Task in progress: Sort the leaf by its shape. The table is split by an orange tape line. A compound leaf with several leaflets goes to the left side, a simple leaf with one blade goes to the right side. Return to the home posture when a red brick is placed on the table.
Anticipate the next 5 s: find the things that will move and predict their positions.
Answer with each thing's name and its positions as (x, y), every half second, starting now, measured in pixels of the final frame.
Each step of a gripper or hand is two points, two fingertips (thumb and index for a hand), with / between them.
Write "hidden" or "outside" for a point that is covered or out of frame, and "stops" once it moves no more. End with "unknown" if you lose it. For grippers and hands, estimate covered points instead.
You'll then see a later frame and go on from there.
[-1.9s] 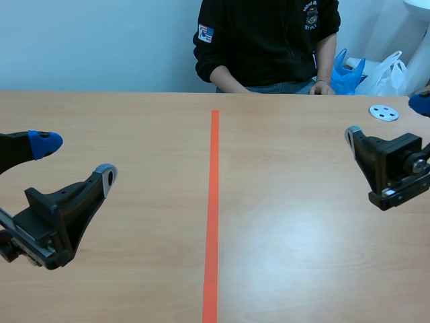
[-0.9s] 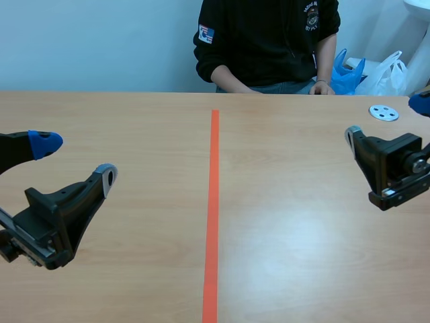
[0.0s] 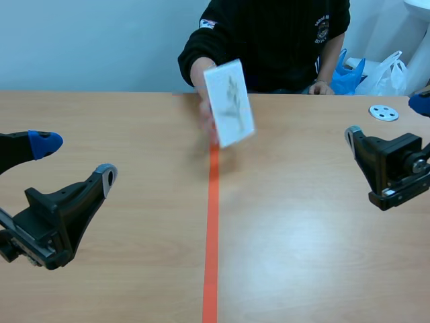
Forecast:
white card with grass sprig picture: (229, 104) (211, 184) (211, 184) (211, 184) (211, 184) (211, 184) (211, 184) (212, 183) (217, 177) (274, 151) (375, 169)
hand on the left: (225, 108)/(214, 138) (234, 195)/(191, 199) (245, 138)/(221, 143) (254, 92)/(246, 98) (259, 92)/(252, 98) (259, 92)/(252, 98) (259, 92)/(251, 98) (252, 92)/(244, 97) (247, 92)/(240, 97) stops
hand on the right: (310, 94)/(320, 97) (312, 94)/(322, 97) (330, 98)/(339, 102) (352, 99)/(361, 105) outside outside (356, 96)/(370, 101) (338, 97)/(349, 102) (325, 98)/(334, 104) stops
robot's right gripper: (353, 132)/(412, 103) (353, 132)/(412, 103) (349, 144)/(403, 112) (360, 159)/(395, 129) (295, 166)/(320, 138) (220, 193)/(242, 166) (202, 202)/(223, 174) (206, 192)/(215, 178) (212, 186)/(214, 183) (263, 145)/(266, 143) (429, 149)/outside

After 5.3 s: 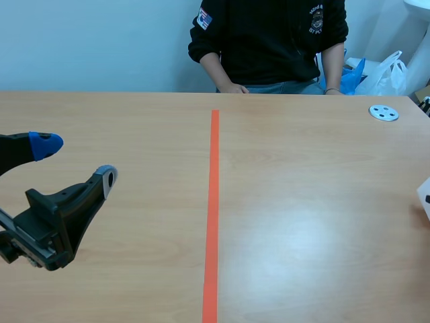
white card with grass sprig picture: (427, 198) (427, 215) stops
white card with maple leaf picture: hidden hidden hidden hidden hidden hidden (215, 160) (210, 194) stops
hand on the left: (249, 92)/(241, 97) (249, 92)/(241, 97) (249, 92)/(242, 97) (263, 95)/(256, 101) (256, 108)/(248, 116) (231, 125)/(220, 138) (220, 156)/(199, 168) (231, 180)/(190, 187) (244, 132)/(210, 142) (245, 94)/(233, 101) (243, 92)/(235, 98)
hand on the right: (326, 97)/(334, 103) (326, 97)/(334, 103) (325, 96)/(334, 102) (312, 99)/(319, 105) outside outside outside outside outside (327, 99)/(335, 105) (326, 98)/(334, 104)
robot's left gripper: (59, 144)/(105, 167) (59, 144)/(105, 167) (59, 144)/(105, 167) (59, 146)/(105, 169) (59, 145)/(105, 168) (58, 141)/(105, 164) (58, 140)/(105, 163) (57, 138)/(104, 161) (56, 126)/(100, 151) (99, 171)/(123, 199) (149, 179)/(169, 204)
robot's right gripper: outside outside outside outside (396, 116)/outside (319, 167)/(366, 147) (312, 162)/(359, 141) (314, 164)/(361, 140) stops

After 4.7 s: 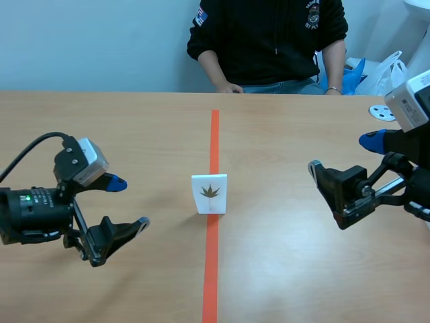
white card with maple leaf picture: (210, 194) (210, 194) (210, 194) (211, 193) (212, 191) (112, 175) (31, 162) hidden hidden hidden hidden
hand on the left: (243, 92)/(234, 98) (243, 92)/(235, 98) (243, 92)/(235, 98) (243, 92)/(235, 98) (243, 92)/(235, 98) (242, 92)/(234, 98) (242, 92)/(234, 98) (247, 92)/(239, 98) (251, 92)/(243, 98) stops
hand on the right: (325, 98)/(333, 104) (326, 99)/(334, 105) (326, 99)/(334, 105) (326, 99)/(334, 105) (326, 99)/(334, 105) (354, 85)/(361, 90) (371, 77)/(377, 81) (350, 92)/(355, 96) (353, 101)/(361, 106) outside outside
robot's left gripper: (125, 188)/(145, 217) (170, 178)/(190, 202) (200, 178)/(223, 201) (209, 186)/(214, 192) (212, 183)/(212, 184) (120, 153)/(120, 154) (5, 162)/(7, 162) outside outside outside outside
robot's right gripper: (315, 165)/(361, 141) (315, 165)/(361, 142) (315, 165)/(361, 142) (315, 165)/(361, 142) (315, 166)/(362, 142) (315, 167)/(362, 142) (315, 166)/(362, 142) (316, 167)/(362, 142) (315, 167)/(362, 141) (316, 165)/(363, 139) (320, 159)/(368, 133)

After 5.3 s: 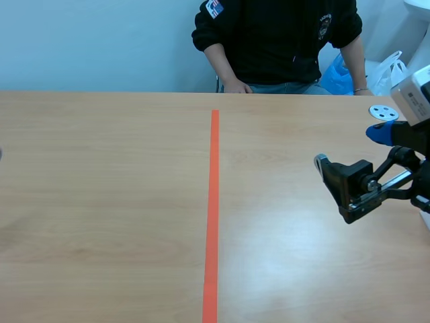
white card with lobed green leaf picture: hidden (376, 90) (302, 92) (279, 69) (212, 184) (213, 197) (214, 209) stops
hand on the left: (252, 92)/(245, 98) (255, 94)/(247, 100) (289, 95)/(282, 101) (279, 81)/(275, 88) (227, 179)/(195, 203) (235, 140)/(215, 154) (243, 100)/(235, 105) (242, 92)/(235, 96) stops
hand on the right: (356, 100)/(365, 106) (375, 85)/(379, 87) (300, 83)/(304, 87) (329, 93)/(337, 97) outside outside (327, 102)/(335, 107) (318, 95)/(327, 99) (317, 94)/(326, 98) (319, 94)/(329, 98) (322, 94)/(332, 97)
robot's left gripper: outside outside/(46, 111) (41, 120)/(84, 143) (39, 117)/(83, 138) stops
robot's right gripper: (320, 159)/(368, 133) (320, 157)/(368, 132) (310, 132)/(363, 100) (317, 131)/(372, 101) (316, 131)/(372, 101) (316, 131)/(372, 101) (318, 134)/(372, 104) (312, 185)/(348, 151) (278, 215)/(302, 175) (238, 208)/(258, 170) (198, 236)/(219, 196)

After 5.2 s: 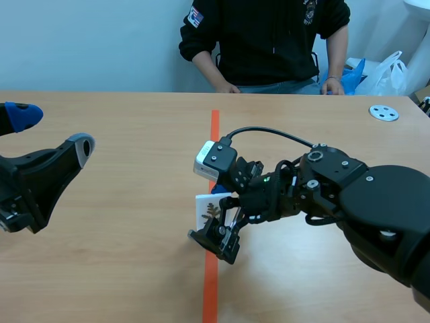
white card with lobed green leaf picture: (214, 212) (217, 209) (259, 203) (328, 197) (397, 190) (394, 201) stops
white card with fern frond picture: hidden hidden hidden hidden hidden hidden (333, 90) hidden hidden hidden (211, 182)
hand on the left: (240, 92)/(232, 98) (243, 93)/(234, 99) (246, 93)/(237, 98) (249, 92)/(241, 96) (253, 92)/(244, 94) (253, 92)/(244, 94) (290, 84)/(289, 91) (289, 88)/(287, 96) (268, 109)/(257, 115) (249, 145)/(225, 153) (230, 182)/(193, 190)
hand on the right: (323, 94)/(334, 96) (335, 86)/(342, 89) outside outside outside outside (330, 82)/(342, 92) (309, 89)/(319, 95) (290, 94)/(297, 98) outside outside
robot's right gripper: (192, 232)/(212, 195) (209, 216)/(214, 207) (218, 200)/(220, 197) (314, 168)/(317, 167) (396, 189)/(400, 189) (387, 184)/(413, 189) (402, 142)/outside (420, 90)/outside (370, 99)/(429, 66) (346, 116)/(400, 83) (346, 113)/(401, 80)

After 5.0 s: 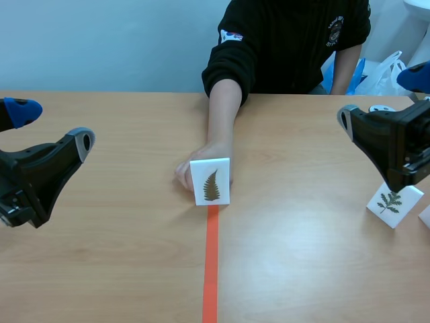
white card with fern frond picture: (211, 182) (211, 182) (211, 182) (211, 182) (211, 182) (211, 182) (211, 182) (211, 182) (215, 177) (222, 170) (226, 166)
hand on the left: (230, 182)/(193, 190) (238, 147)/(212, 154) (245, 112)/(231, 118) (248, 92)/(242, 97) stops
robot's right gripper: (346, 113)/(401, 80) (346, 113)/(401, 80) (366, 147)/(414, 125) (305, 177)/(333, 150) (266, 174)/(287, 149) (223, 192)/(240, 164) (205, 194)/(225, 168) (207, 183)/(218, 169) (203, 175)/(206, 172) (204, 173)/(205, 171) (264, 137)/(267, 136)

